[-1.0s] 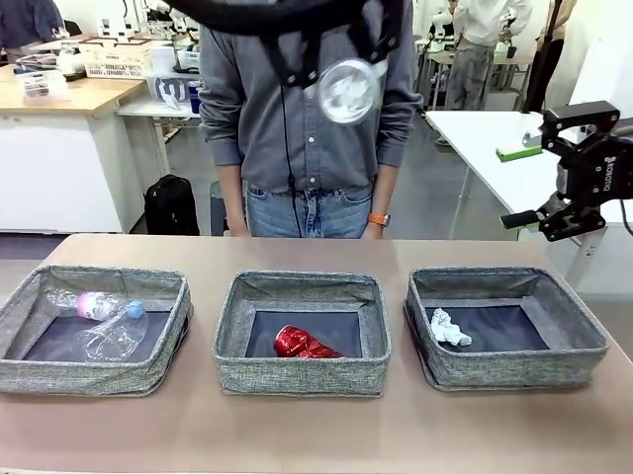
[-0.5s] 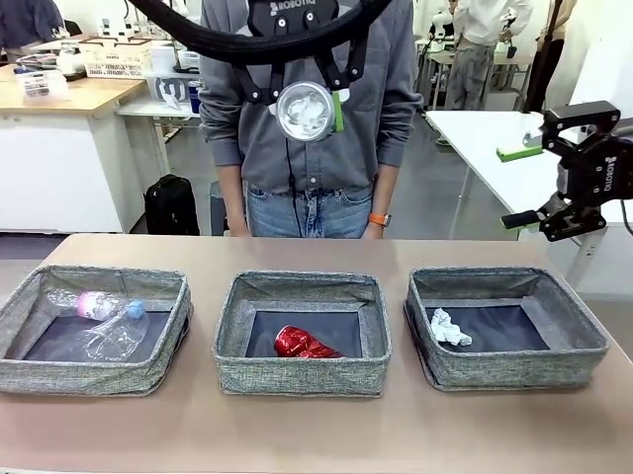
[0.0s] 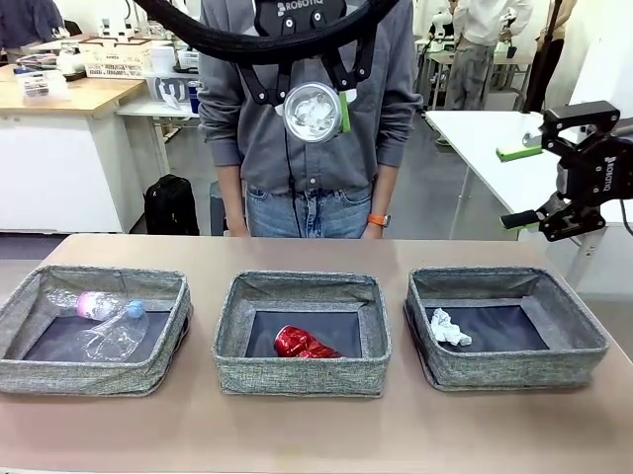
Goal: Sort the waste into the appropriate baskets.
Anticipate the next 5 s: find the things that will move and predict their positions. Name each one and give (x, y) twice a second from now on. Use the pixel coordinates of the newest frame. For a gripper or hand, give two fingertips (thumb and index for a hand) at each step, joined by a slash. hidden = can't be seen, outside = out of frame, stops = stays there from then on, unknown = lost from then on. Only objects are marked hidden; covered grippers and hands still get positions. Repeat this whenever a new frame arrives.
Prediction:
black Pepsi can: (312, 111) (312, 111) (312, 111) (312, 111) (310, 123) (303, 185) (295, 234) (296, 257) (305, 263) (307, 277) (336, 299)
hand on the left: (250, 249)/(244, 262) (250, 248)/(244, 261) (287, 212)/(284, 228) (312, 230)/(294, 264) stops
robot's left gripper: (345, 131)/(308, 140) (345, 131)/(308, 140) (345, 131)/(308, 140) (345, 131)/(308, 140) (345, 131)/(308, 140) (322, 180)/(290, 182) (318, 257)/(291, 257) (315, 268)/(290, 268) (321, 270)/(298, 273) (323, 284)/(300, 286) (330, 283)/(292, 287)

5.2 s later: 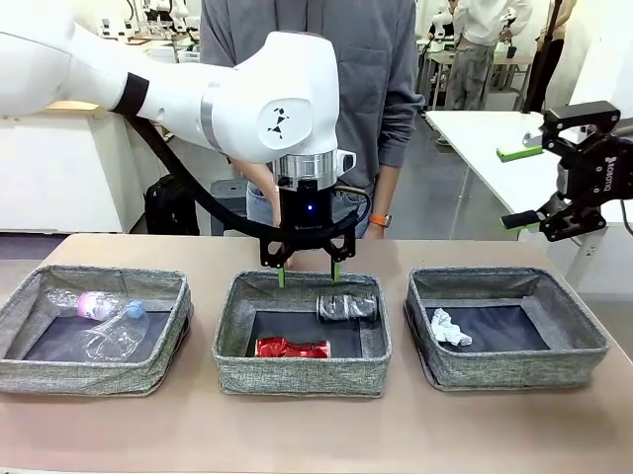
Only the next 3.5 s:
hand on the left: (309, 232)/(290, 266) (277, 234)/(264, 259) (246, 235)/(238, 253) (227, 240)/(222, 257) (220, 243)/(215, 259) (223, 244)/(218, 259) (226, 243)/(221, 259) (228, 243)/(224, 259)
hand on the right: (360, 251)/(365, 265) (351, 249)/(356, 264) (341, 248)/(346, 263) (335, 246)/(340, 261) (329, 247)/(334, 261) (331, 248)/(336, 262) (335, 248)/(340, 263) (337, 249)/(342, 264)
robot's left gripper: (334, 279)/(287, 284) (339, 276)/(285, 281) (341, 216)/(293, 246) (260, 161)/(238, 214) (219, 148)/(213, 208) (232, 147)/(222, 205) stops

